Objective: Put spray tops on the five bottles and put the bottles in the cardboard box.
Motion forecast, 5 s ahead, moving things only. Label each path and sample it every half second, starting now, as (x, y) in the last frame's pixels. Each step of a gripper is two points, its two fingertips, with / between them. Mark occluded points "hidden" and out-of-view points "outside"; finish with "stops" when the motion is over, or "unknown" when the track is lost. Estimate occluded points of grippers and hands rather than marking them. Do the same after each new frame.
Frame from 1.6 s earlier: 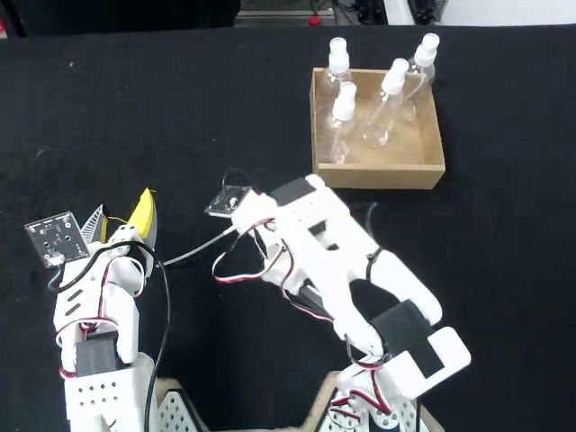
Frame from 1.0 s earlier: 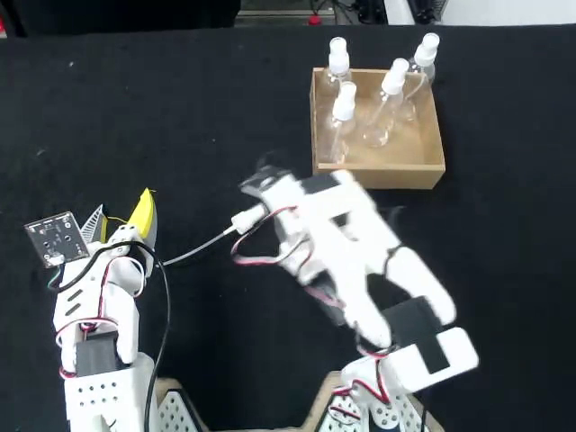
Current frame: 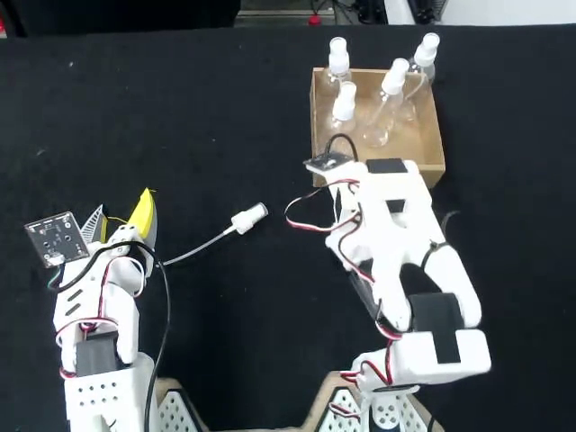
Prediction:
clear plastic bottle: hidden hidden hidden (357, 205) (356, 216) (353, 223) (353, 224) (353, 224) (353, 224) (336, 222) (307, 224)
white spray top with tube: (232, 228) (232, 228) (232, 228) (232, 228) (232, 228) (232, 228) (230, 228) (226, 230) (217, 227) (194, 184) (201, 138)
left gripper: (103, 204)/(148, 188) (112, 211)/(160, 197) (122, 218)/(173, 206) (131, 225)/(185, 215) (149, 215)/(197, 215) (212, 209)/(244, 230) (234, 208)/(264, 233) (238, 209)/(262, 228) (237, 208)/(255, 219) (212, 156)/(234, 164) (199, 113)/(231, 123)
right gripper: (354, 223)/(388, 212) (350, 217)/(385, 206) (345, 211)/(382, 200) (341, 205)/(379, 194) (335, 220)/(375, 208) (332, 227)/(373, 214) (332, 228)/(373, 215) (332, 228)/(373, 215) (332, 228)/(373, 215) (313, 231)/(355, 214) (281, 233)/(325, 211)

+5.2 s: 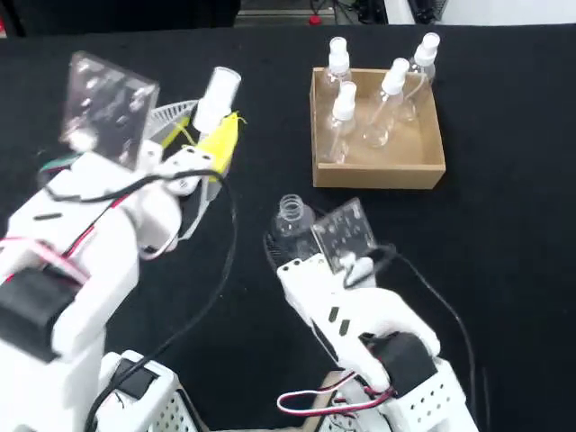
clear plastic bottle: (292, 226) (256, 221) (256, 222) stops
white spray top with tube: (212, 121) (221, 83) (256, 94) (282, 106) (276, 116) (284, 121) (292, 126) (288, 120) (284, 115) (288, 120) (295, 128)
left gripper: (199, 101)/(237, 112) (205, 56)/(251, 74) (243, 69)/(285, 85) (272, 82)/(309, 97) (266, 95)/(303, 110) (275, 99)/(312, 116) (284, 104)/(321, 122) (280, 97)/(316, 115) (275, 91)/(312, 107) (280, 97)/(316, 113) (287, 106)/(323, 123)
right gripper: (265, 234)/(311, 209) (226, 225)/(267, 189) (226, 227)/(268, 191) (227, 229)/(268, 193) (227, 229)/(268, 193) (227, 229)/(268, 193) (227, 229)/(268, 193) (227, 230)/(269, 194) (228, 231)/(269, 195) (227, 234)/(269, 198) (227, 237)/(270, 202)

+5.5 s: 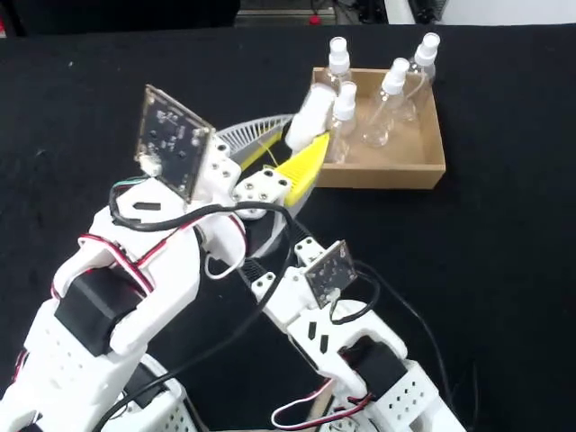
clear plastic bottle: (256, 229) (256, 229) (256, 229) (256, 242) (256, 245) (256, 246) (256, 246) (256, 246) (256, 246) (257, 246) (280, 236)
white spray top with tube: (301, 137) (299, 142) (285, 137) (282, 159) (267, 180) (255, 194) (253, 209) (255, 221) (255, 221) (257, 226) (284, 222)
left gripper: (294, 115)/(329, 132) (292, 122)/(326, 139) (275, 118)/(309, 132) (275, 140)/(307, 155) (259, 162)/(290, 176) (245, 178)/(275, 191) (235, 184)/(273, 195) (201, 160)/(248, 166) (202, 151)/(246, 156) (204, 173)/(249, 179) (171, 186)/(216, 186)
right gripper: (227, 239)/(270, 205) (227, 239)/(270, 205) (227, 239)/(270, 205) (228, 247)/(271, 215) (228, 248)/(271, 217) (228, 248)/(271, 218) (228, 248)/(271, 218) (228, 248)/(271, 218) (228, 248)/(271, 218) (228, 249)/(272, 219) (249, 237)/(293, 209)

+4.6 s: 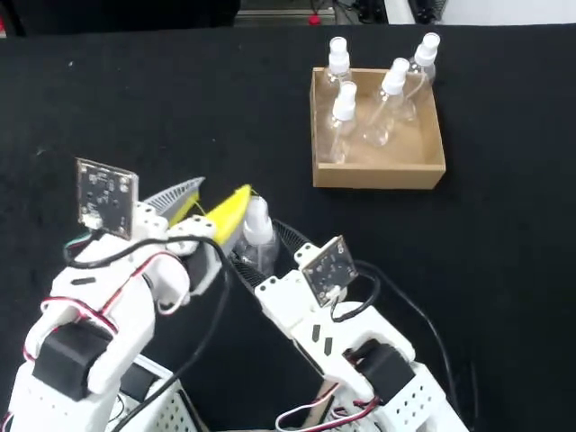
clear plastic bottle: (257, 247) (285, 234) (313, 220) (379, 178) (426, 140) (422, 132) (423, 136) (423, 140) stops
white spray top with tube: (257, 228) (291, 221) (324, 214) (389, 159) (435, 115) (432, 103) (433, 108) (434, 112) hidden hidden hidden
left gripper: (204, 178)/(249, 185) (163, 188)/(208, 187) (121, 198)/(167, 188) (119, 217)/(159, 205) (134, 225)/(173, 215) stops
right gripper: (228, 249)/(272, 219) (255, 234)/(299, 207) (282, 219)/(326, 194) (354, 176)/(398, 166) (405, 137)/(446, 137) (402, 132)/(442, 132) (402, 136)/(441, 136) (402, 141)/(440, 141) (402, 143)/(441, 143) stops

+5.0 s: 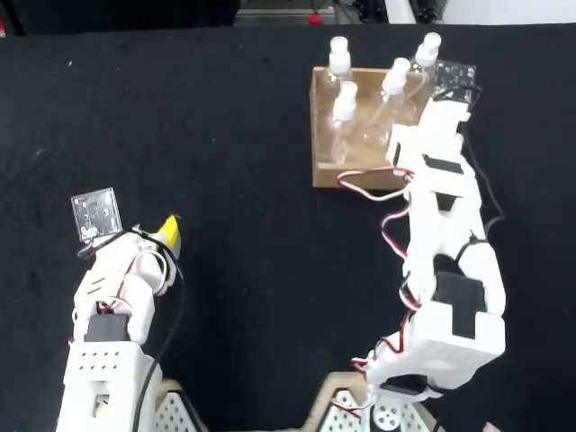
left gripper: (136, 226)/(174, 216) (136, 226)/(174, 216) (136, 226)/(174, 216) (136, 225)/(165, 218) (137, 224)/(145, 222) (132, 222)/(140, 221) (132, 228)/(140, 227) (129, 252)/(137, 254) (129, 263)/(136, 265) stops
right gripper: (400, 146)/(442, 146) (401, 143)/(446, 145) (406, 139)/(454, 142) (411, 164)/(462, 167) (399, 216)/(449, 217) (393, 242)/(435, 243) (399, 267)/(417, 267) (405, 268)/(415, 268) stops

